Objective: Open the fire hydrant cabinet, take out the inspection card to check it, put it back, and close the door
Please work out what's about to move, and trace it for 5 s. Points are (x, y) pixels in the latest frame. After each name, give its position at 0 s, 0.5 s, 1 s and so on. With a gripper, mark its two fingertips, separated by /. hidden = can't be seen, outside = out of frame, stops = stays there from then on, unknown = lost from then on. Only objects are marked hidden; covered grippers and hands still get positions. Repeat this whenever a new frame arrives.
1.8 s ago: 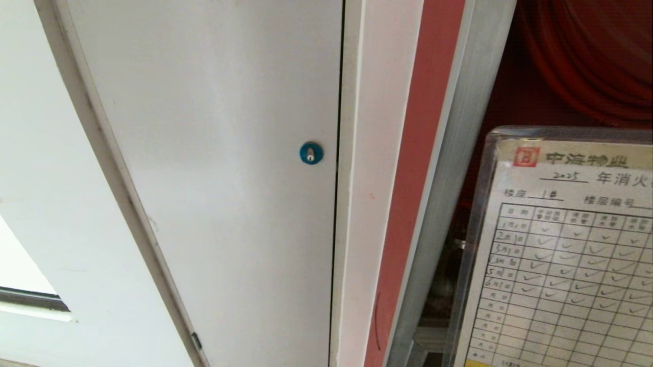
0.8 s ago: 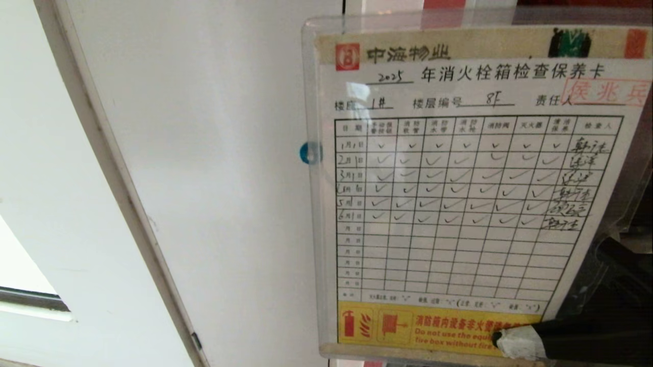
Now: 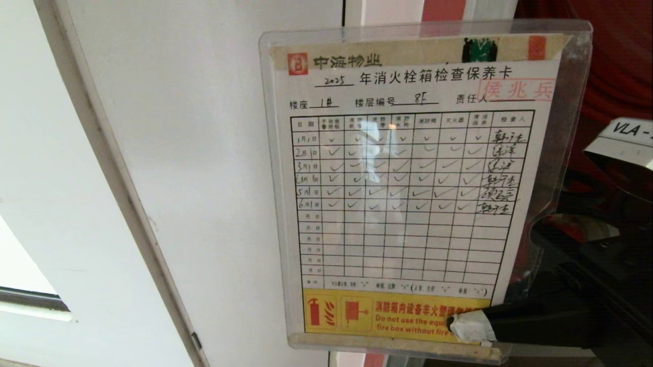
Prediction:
laminated inspection card: (410, 191) (407, 194) (421, 196) (484, 184) (580, 150) (648, 136) (646, 149) (627, 136) (626, 137) (640, 184) (633, 201)
right gripper: (449, 326)/(453, 321) (447, 336)/(451, 330) (462, 348)/(466, 342) (523, 351)/(526, 344) (589, 349)/(590, 341) outside outside (597, 187)/(599, 192) outside outside outside

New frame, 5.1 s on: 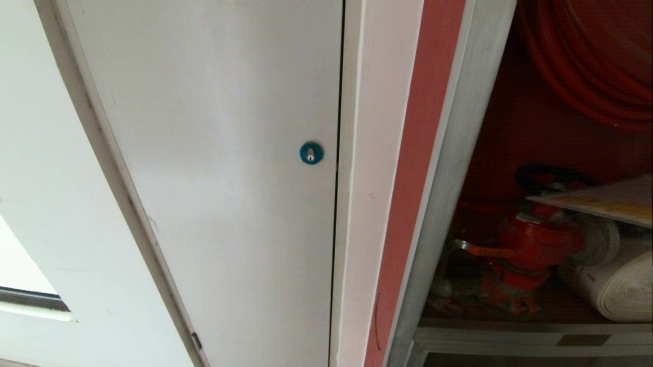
laminated inspection card: (631, 200) (607, 177) (583, 155) (563, 161) (554, 168) (551, 174) (551, 178) stops
right gripper: outside outside (576, 145)/(575, 155) (554, 153)/(553, 162) (538, 157)/(536, 172) (527, 158)/(525, 184) (531, 161)/(530, 204) (541, 167)/(542, 228) (566, 184)/(566, 259) (631, 233)/(624, 307) (600, 250)/(600, 276)

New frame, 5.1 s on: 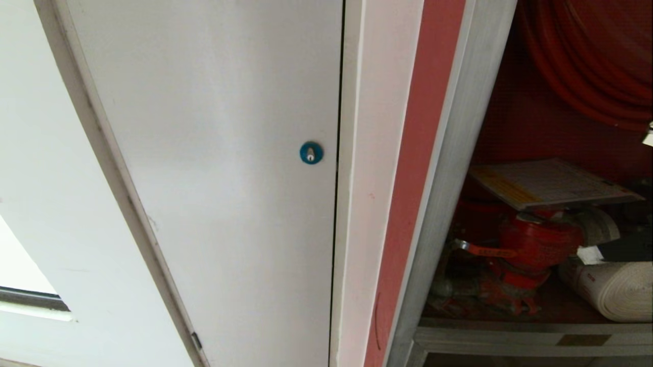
right gripper: (578, 251)/(583, 257) (541, 224)/(544, 230) (527, 217)/(531, 223) (515, 212)/(519, 218) (505, 207)/(509, 213) (508, 208)/(512, 214) (549, 215)/(554, 223) (601, 218)/(606, 226) outside outside outside

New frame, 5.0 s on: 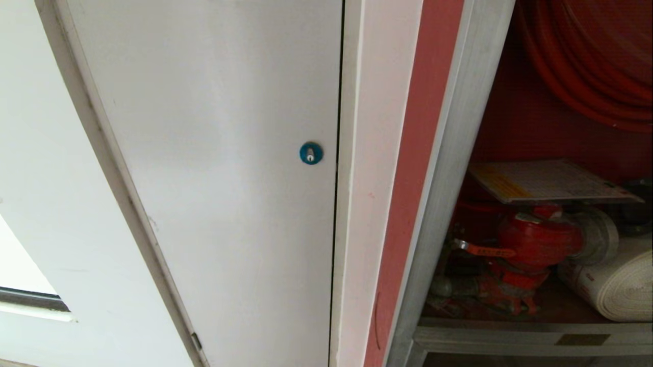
laminated inspection card: (553, 181) (553, 181) (553, 181) (553, 181) (553, 181) (553, 181) (553, 181) (553, 181) (553, 181) (544, 176) (508, 157)

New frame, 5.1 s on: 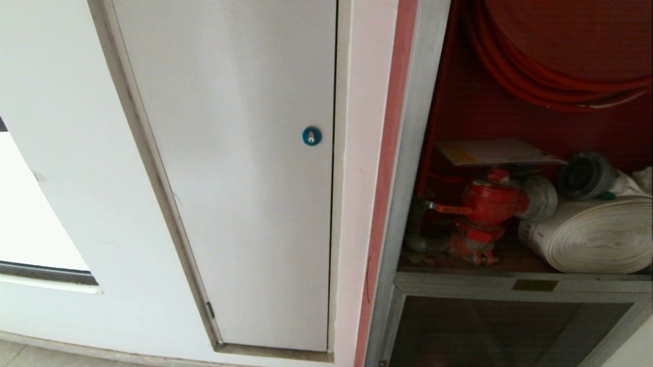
laminated inspection card: (497, 152) (471, 138) (453, 128) (440, 122) (435, 119) stops

